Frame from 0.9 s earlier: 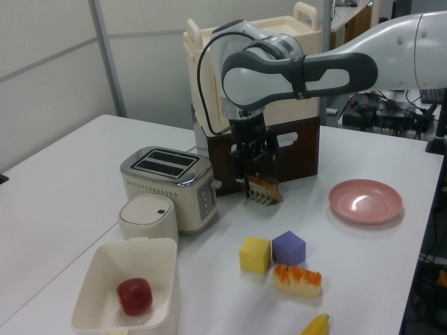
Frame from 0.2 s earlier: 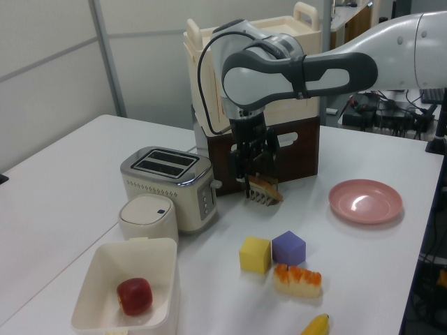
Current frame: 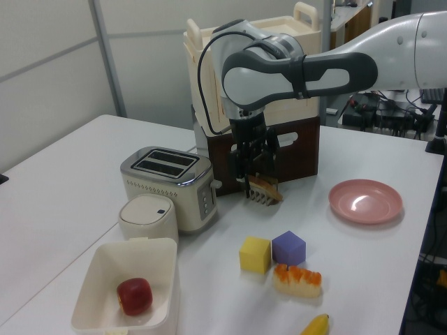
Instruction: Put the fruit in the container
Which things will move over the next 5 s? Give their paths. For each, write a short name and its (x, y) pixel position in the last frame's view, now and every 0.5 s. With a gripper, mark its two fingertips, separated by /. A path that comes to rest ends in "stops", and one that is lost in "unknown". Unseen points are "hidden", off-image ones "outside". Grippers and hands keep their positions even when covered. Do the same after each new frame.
yellow banana: (313, 328) (313, 328) (313, 328) (313, 328) (313, 328) (313, 328) (313, 328) (313, 328) (292, 324) (229, 274) (169, 265)
gripper: (271, 171)/(248, 189) (271, 173)/(248, 192) (272, 188)/(252, 209) (273, 194)/(254, 216) (276, 222)/(273, 246) (290, 266)/(304, 295) (296, 302)/(315, 333) (291, 329)/outside outside (226, 261)/(226, 274) (155, 254)/(143, 263)

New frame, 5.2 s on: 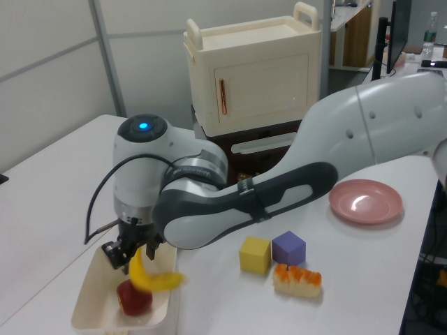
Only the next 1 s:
yellow banana: (150, 277) (155, 302) (156, 308)
gripper: (149, 258)/(127, 270) (156, 242)/(118, 259) (225, 196)/(195, 219)

